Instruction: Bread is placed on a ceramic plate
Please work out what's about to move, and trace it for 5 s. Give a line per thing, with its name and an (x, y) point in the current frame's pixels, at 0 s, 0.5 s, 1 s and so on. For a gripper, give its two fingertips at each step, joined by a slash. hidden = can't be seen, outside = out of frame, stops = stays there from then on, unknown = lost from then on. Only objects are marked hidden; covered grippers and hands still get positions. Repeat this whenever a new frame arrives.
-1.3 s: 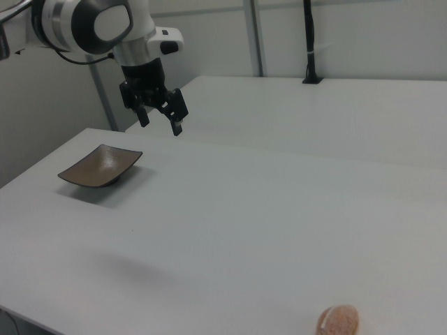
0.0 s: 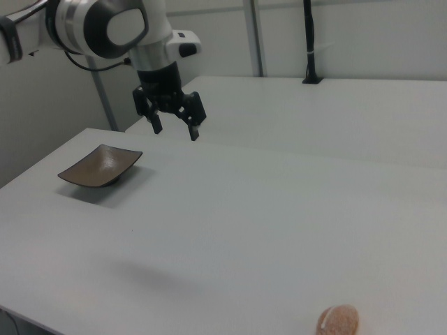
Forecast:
oval bread roll: (337, 327) (337, 327) (337, 327) (337, 327) (337, 327) (337, 327) (337, 327) (334, 327) (329, 324) (298, 274) (268, 224)
gripper: (194, 138)/(161, 132) (218, 153)/(181, 149) (264, 180)/(221, 174) (324, 236)/(279, 223) (341, 289)/(297, 274) (355, 316)/(311, 300) (358, 331)/(315, 314) outside/(316, 321) outside/(327, 331) (328, 316)/(318, 313) (292, 244)/(284, 242)

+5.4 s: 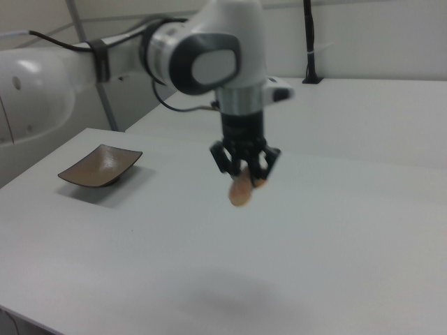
oval bread roll: (245, 186) (181, 157) (121, 131) (114, 144) (107, 157) (101, 167) stops
gripper: (252, 192)/(244, 191) (175, 146)/(169, 146) (127, 133)/(121, 132) (104, 145)/(99, 144) (104, 163)/(99, 163) (109, 169)/(96, 167) (113, 167)/(89, 163) (112, 142)/(87, 138) (128, 119)/(102, 114) (133, 119)/(107, 113) (136, 131)/(112, 123)

